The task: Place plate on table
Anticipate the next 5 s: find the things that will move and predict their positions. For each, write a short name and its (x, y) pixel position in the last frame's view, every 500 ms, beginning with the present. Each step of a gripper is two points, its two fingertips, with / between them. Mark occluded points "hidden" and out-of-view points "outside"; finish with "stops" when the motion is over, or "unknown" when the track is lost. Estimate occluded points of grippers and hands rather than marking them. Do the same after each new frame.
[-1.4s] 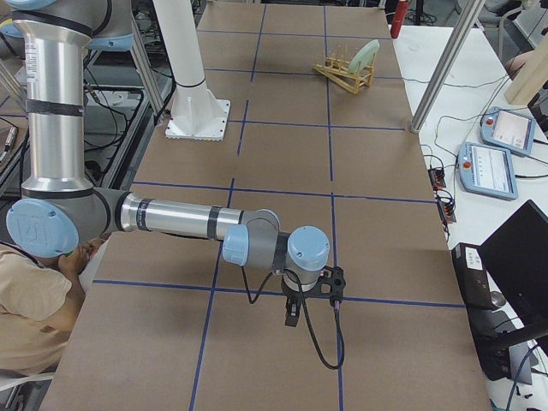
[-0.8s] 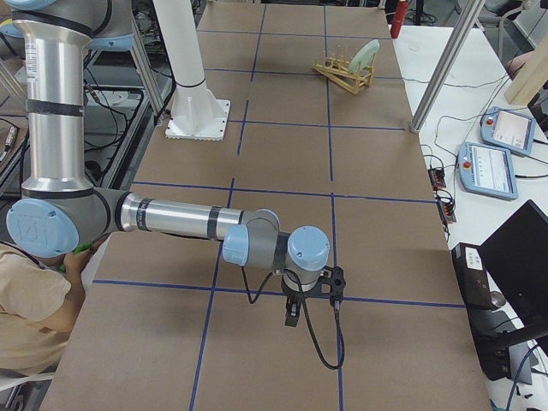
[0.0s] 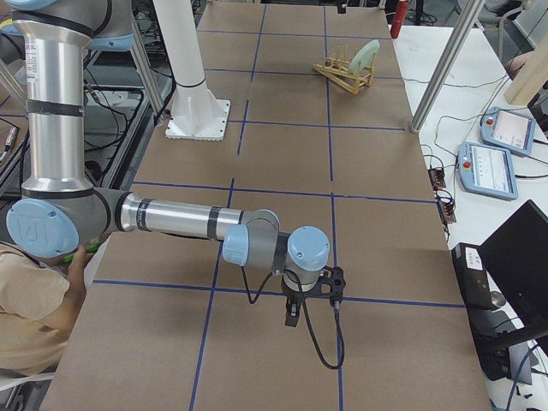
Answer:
pale green plate: (364, 57) (364, 57) (364, 57) (364, 57) (365, 57) (366, 55) (370, 43) (372, 31) (347, 45) (320, 65) (293, 84)
right gripper: (342, 14)/(342, 8) (352, 25)/(356, 17) (362, 36)/(371, 26) (369, 41)/(377, 32) (372, 42)/(377, 36) (374, 42)/(377, 39) (376, 28)/(379, 25) (377, 14)/(380, 12) (355, 36)/(357, 33) (330, 63)/(332, 60) (305, 91)/(306, 87)

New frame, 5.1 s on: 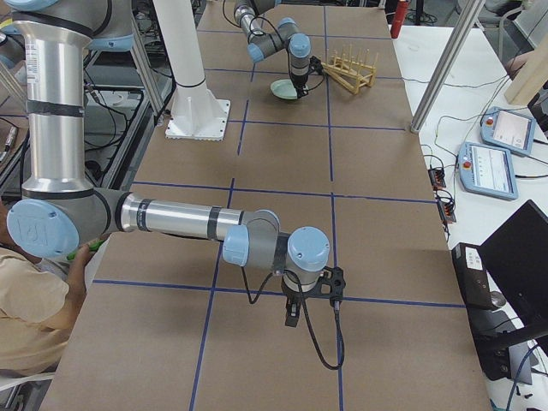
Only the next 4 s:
right gripper: (299, 98)/(300, 93) (315, 78)/(316, 73) (331, 57)/(331, 52) outside outside outside outside outside outside

